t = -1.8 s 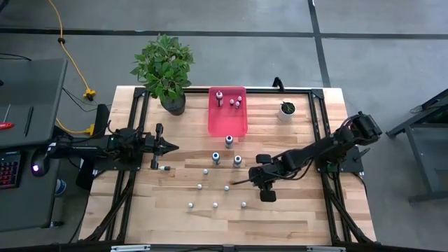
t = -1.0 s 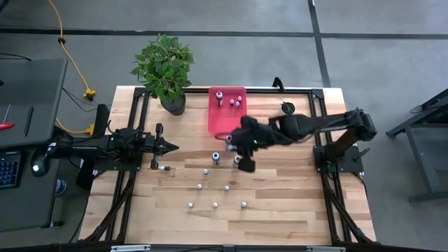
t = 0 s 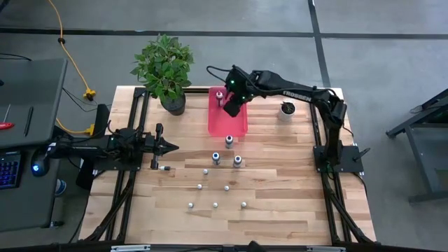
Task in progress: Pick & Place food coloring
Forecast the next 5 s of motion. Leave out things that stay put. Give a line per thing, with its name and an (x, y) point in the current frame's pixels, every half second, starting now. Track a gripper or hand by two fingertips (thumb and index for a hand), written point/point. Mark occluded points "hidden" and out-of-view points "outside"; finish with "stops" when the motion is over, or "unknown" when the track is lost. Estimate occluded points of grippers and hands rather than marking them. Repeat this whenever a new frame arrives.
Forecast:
human hand: outside (247, 251)/(245, 244) (243, 249)/(240, 243) (242, 249)/(240, 243) (241, 246)/(239, 240) (237, 240)/(235, 234) (237, 236)/(237, 230) (237, 236)/(237, 230) (240, 243)/(238, 237) (244, 250)/(240, 244) outside
robot's right gripper: (232, 102)/(234, 100) (239, 108)/(240, 106) (238, 113)/(239, 111) (235, 114)/(236, 112) (235, 114)/(236, 111) (237, 114)/(238, 112) (238, 113)/(239, 111) (239, 112)/(240, 109) (239, 110)/(242, 105) (238, 110)/(241, 104) (241, 130)/(243, 122)

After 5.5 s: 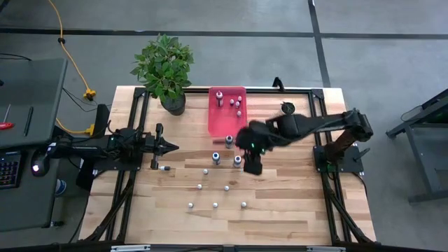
robot's right gripper: (242, 158)/(243, 150) (247, 191)/(249, 183) (244, 210)/(245, 201) (243, 209)/(244, 199) (245, 212)/(246, 202) (242, 208)/(243, 199) (243, 208)/(243, 202) (243, 208)/(244, 204) (243, 207)/(243, 204) (239, 195)/(240, 192) (230, 160)/(231, 157)

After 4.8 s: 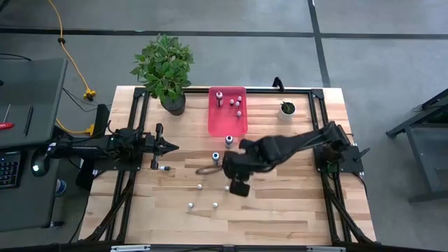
human hand: outside outside outside (227, 251)/(230, 244) (227, 251)/(230, 238) (226, 251)/(231, 231) (226, 250)/(231, 225) (227, 250)/(232, 226) (227, 250)/(232, 226) (227, 250)/(233, 227) outside
robot's right gripper: (234, 173)/(235, 171) (229, 133)/(230, 131) (236, 103)/(237, 101) (233, 102)/(235, 100) (233, 105)/(233, 103) (236, 110)/(236, 108) (233, 107)/(234, 105) (235, 108)/(236, 107) (236, 110)/(238, 108) (235, 111)/(239, 106) (234, 104)/(240, 97)

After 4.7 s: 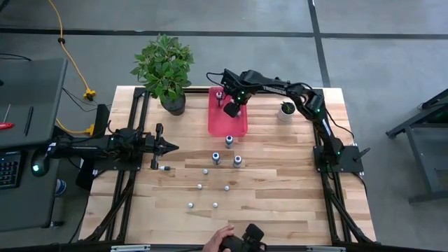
robot's right gripper: (234, 110)/(240, 103) (234, 101)/(240, 93) (228, 126)/(230, 116) (220, 154)/(222, 142) (227, 183)/(225, 171) (229, 191)/(229, 180) (229, 194)/(229, 184) (227, 193)/(227, 184) (225, 193)/(225, 188) stops

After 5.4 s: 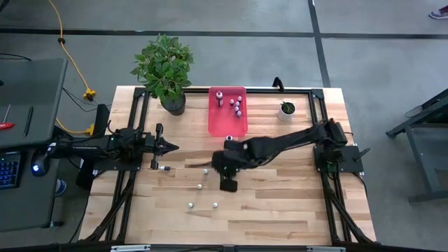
robot's right gripper: (220, 172)/(220, 169) (216, 127)/(217, 126) (233, 108)/(234, 107) (230, 109)/(230, 107) (232, 107)/(232, 106) (230, 103)/(231, 102) (230, 103)/(231, 102) (233, 105)/(234, 104) (232, 106)/(234, 105) (232, 107)/(234, 105) (229, 105)/(234, 100)

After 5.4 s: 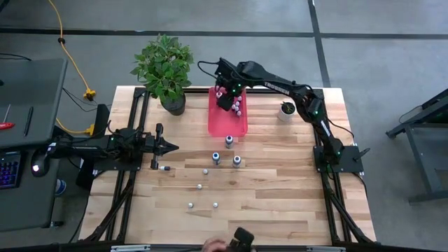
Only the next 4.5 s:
robot's right gripper: (225, 101)/(230, 95) (222, 122)/(226, 113) (222, 169)/(222, 159) (220, 200)/(219, 189) (218, 212)/(216, 203) (216, 211)/(214, 202) (216, 210)/(214, 203) (214, 207)/(214, 205) (207, 203)/(207, 201) (203, 180)/(203, 178)

